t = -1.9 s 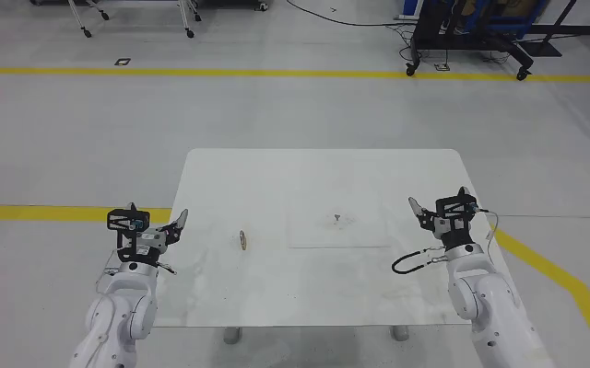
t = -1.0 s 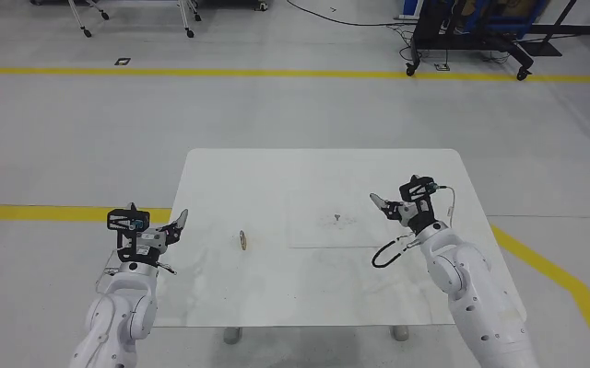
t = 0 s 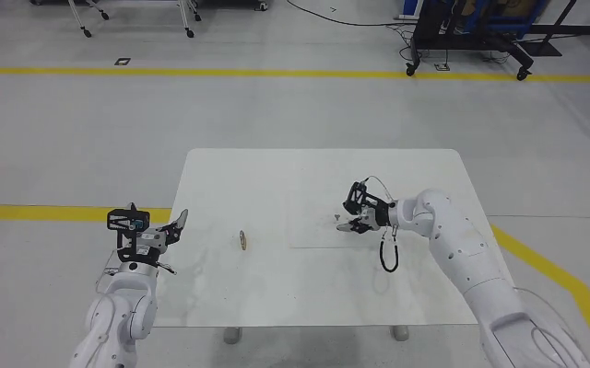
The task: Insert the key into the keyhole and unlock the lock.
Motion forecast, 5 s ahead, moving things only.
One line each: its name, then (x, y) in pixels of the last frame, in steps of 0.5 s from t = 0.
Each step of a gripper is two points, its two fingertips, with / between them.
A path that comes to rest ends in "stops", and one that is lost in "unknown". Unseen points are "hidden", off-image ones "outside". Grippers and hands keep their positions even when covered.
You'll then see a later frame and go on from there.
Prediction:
small metal key: (337, 218) (337, 217) (335, 215) (335, 204) (339, 192) (334, 191) (322, 197) (305, 204) (288, 210) (284, 209) (282, 210)
robot's left gripper: (134, 204)/(193, 211) (134, 204)/(193, 211) (134, 204)/(193, 211) (134, 204)/(193, 211) (134, 204)/(193, 211) (181, 200)/(229, 217) (215, 203)/(254, 229) (271, 201)/(265, 212) (275, 202)/(274, 207) (283, 210)/(284, 214) (282, 208)/(282, 209)
robot's right gripper: (337, 232)/(346, 206) (334, 222)/(338, 211) (335, 217)/(335, 216) (333, 201)/(333, 201) (343, 183)/(343, 183) (340, 188)/(340, 188) (331, 191)/(331, 191) (307, 202)/(307, 202) (289, 207)/(288, 207) (286, 204)/(286, 204) (283, 206)/(283, 206)

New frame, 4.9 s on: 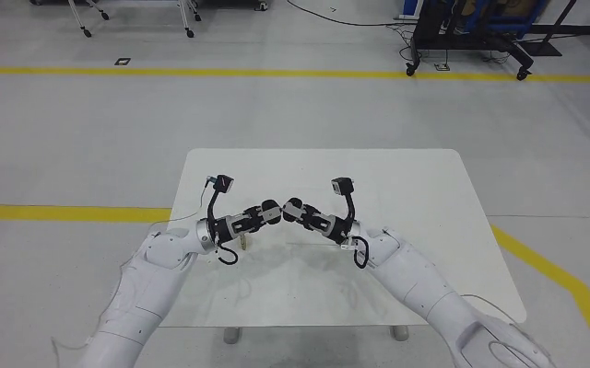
small metal key: (282, 210) (282, 211) (278, 205) (276, 206) (283, 220) (289, 230) (290, 232) (292, 227) (324, 208) (331, 204) (331, 204)
robot's left gripper: (282, 208)/(282, 210) (282, 209)/(282, 209) (281, 208)/(281, 208) (272, 204)/(272, 204) (284, 224)/(284, 225) (289, 231)/(289, 231) (289, 231)/(289, 231) (284, 218)/(286, 224) (262, 204)/(266, 216) (230, 212)/(263, 247) (223, 231)/(260, 257)
robot's right gripper: (284, 206)/(284, 206) (283, 208)/(283, 208) (290, 206)/(285, 201) (298, 208)/(291, 200) (305, 230)/(307, 217) (293, 231)/(294, 226) (293, 230)/(294, 230) (298, 225)/(298, 225) (337, 204)/(337, 204) stops

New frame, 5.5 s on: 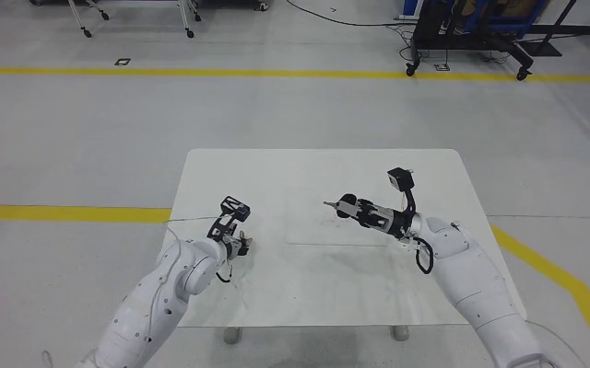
small metal key: (331, 204) (331, 204) (331, 204) (331, 204) (331, 204) (331, 204) (331, 202) (330, 195) (329, 188) (331, 182) (337, 178)
brass padlock: (242, 240) (243, 240) (244, 240) (245, 238) (247, 234) (252, 229) (261, 226) (269, 222) (277, 218) (287, 212) (298, 203)
robot's left gripper: (236, 230)/(256, 242) (239, 232)/(256, 242) (243, 236)/(247, 238) (245, 235)/(247, 236) (245, 232)/(246, 232) (248, 223)/(249, 224) (273, 216)/(273, 216) (277, 215)/(277, 215) (289, 208)/(288, 208) (306, 203)/(306, 202) (312, 189)/(312, 189)
robot's right gripper: (337, 204)/(336, 204) (337, 204)/(336, 204) (337, 204)/(336, 204) (337, 204)/(336, 204) (337, 204)/(336, 204) (337, 204)/(336, 204) (337, 204)/(336, 204) (332, 191)/(332, 190) (334, 184)/(334, 184) (341, 180)/(340, 180) (352, 179)/(351, 179)

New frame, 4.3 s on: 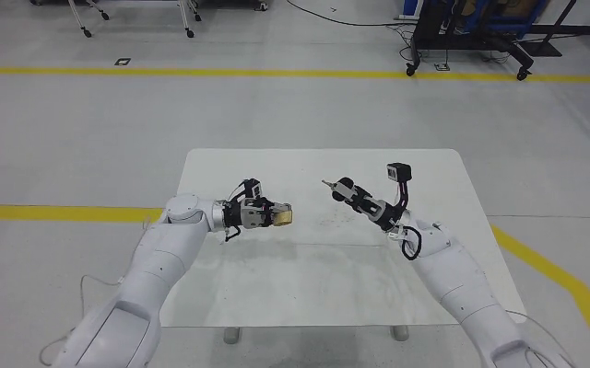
small metal key: (329, 184) (335, 179) (340, 175) (335, 181) (330, 188) (323, 205) (315, 212) (313, 214) (311, 214) (311, 214) (312, 204)
brass padlock: (282, 215) (294, 207) (305, 198) (306, 200) (307, 201) (307, 204) (306, 207) (306, 207) (306, 207) (307, 207) (307, 197)
robot's left gripper: (293, 209)/(293, 208) (312, 189)/(312, 189) (315, 195)/(315, 194) (314, 196)/(314, 196) (315, 197)/(315, 197) (311, 201)/(311, 201) (312, 205)/(312, 205) (312, 205)/(312, 205) (312, 205)/(312, 205) (313, 205)/(313, 205) (314, 196)/(314, 196)
robot's right gripper: (334, 184)/(334, 184) (352, 179)/(351, 179) (346, 176)/(346, 176) (337, 185)/(337, 184) (333, 190)/(333, 190) (326, 214)/(326, 214) (318, 217)/(318, 216) (316, 216)/(316, 216) (313, 216)/(313, 216) (312, 214)/(312, 213) (310, 240)/(311, 188)

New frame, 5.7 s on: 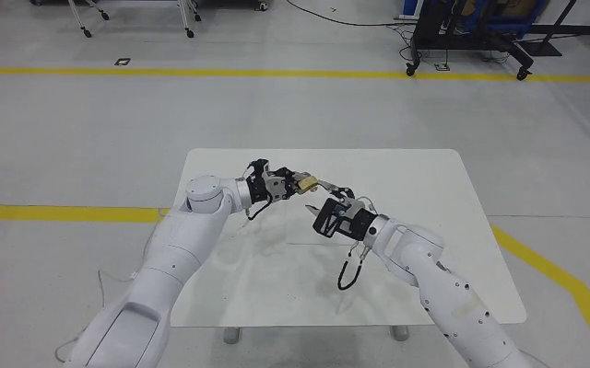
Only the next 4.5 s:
small metal key: (313, 190) (314, 190) (319, 189) (319, 189) (319, 190) (321, 196) (328, 210) (333, 224) (329, 225) (324, 228)
brass padlock: (306, 182) (307, 183) (310, 181) (310, 181) (310, 181) (313, 187) (321, 201) (327, 213) (324, 217) (321, 218)
robot's left gripper: (312, 176)/(312, 176) (312, 180)/(312, 179) (313, 176)/(313, 176) (314, 177)/(314, 177) (311, 175)/(311, 174) (313, 177)/(313, 177) (323, 200)/(323, 199) (328, 208)/(329, 208) (324, 216)/(341, 203) (305, 183)/(325, 161)
robot's right gripper: (305, 210)/(322, 180) (311, 190)/(312, 189) (316, 188)/(316, 188) (319, 190)/(320, 189) (309, 205)/(322, 182) (338, 210)/(374, 163) (341, 210)/(379, 162) stops

